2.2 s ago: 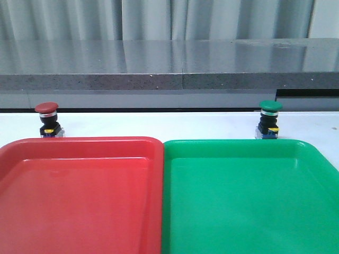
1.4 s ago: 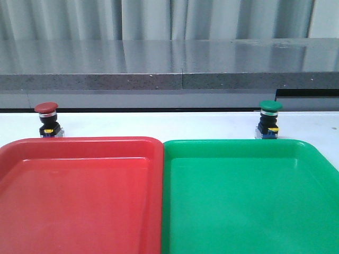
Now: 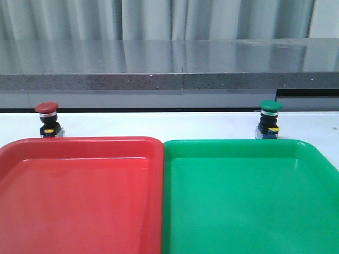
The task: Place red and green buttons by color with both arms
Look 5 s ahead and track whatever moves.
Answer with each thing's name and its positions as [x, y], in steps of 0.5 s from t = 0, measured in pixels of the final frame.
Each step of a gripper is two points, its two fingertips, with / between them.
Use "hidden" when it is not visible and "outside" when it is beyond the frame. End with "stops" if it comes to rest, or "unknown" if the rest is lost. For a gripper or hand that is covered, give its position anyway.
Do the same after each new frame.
red push button: [50, 121] [50, 121] [50, 121] [50, 121] [50, 121] [50, 121] [49, 121] [47, 119] [44, 113] [41, 107] [47, 118]
robot's left gripper: outside outside outside/[30, 65] [37, 97]/[70, 94] [47, 124]/[78, 121] [57, 125]/[88, 124] [59, 136]/[89, 135] [66, 134]/[82, 134] [60, 107]/[77, 105] [53, 98]/[73, 95] [76, 137]/[98, 134]

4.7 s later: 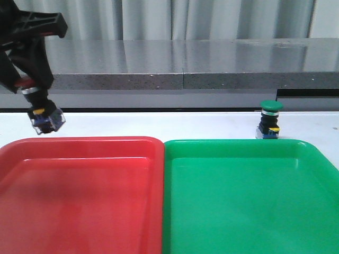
red push button: [40, 105] [51, 126] [61, 148] [62, 157] [62, 160] [64, 160] stops
robot's left gripper: [60, 119]/[81, 116] [79, 137]/[100, 134] [83, 164]/[104, 161] [81, 171]/[101, 169] [77, 172]/[107, 170] [75, 174]/[114, 169] [79, 144]/[117, 140] [37, 85]/[77, 80] outside/[9, 49] outside outside

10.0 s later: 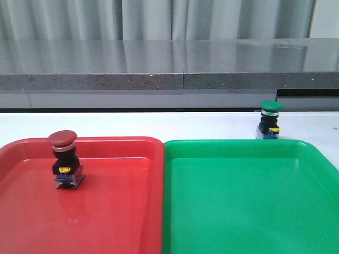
green push button: [269, 121] [269, 121] [269, 121] [269, 121] [269, 121] [269, 121] [269, 121] [271, 122] [274, 108] [263, 91] [259, 126]
robot's right gripper: outside outside outside outside [299, 51]/[334, 56] [266, 80]/[296, 82] [258, 103]/[285, 105] [259, 112]/[281, 114] [262, 98]/[281, 99] [243, 74]/[264, 76] [239, 120]/[262, 119]

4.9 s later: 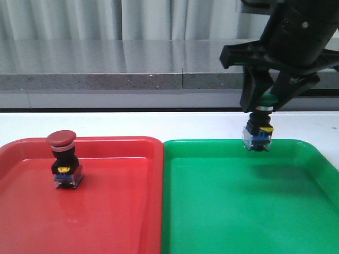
green push button: [260, 123] [255, 137] [251, 149] stops
robot's right gripper: [241, 113]/[264, 113] [238, 126]/[261, 125] [236, 138]/[258, 137] [229, 138]/[265, 138] [237, 74]/[276, 74] [304, 2]/outside outside outside stops

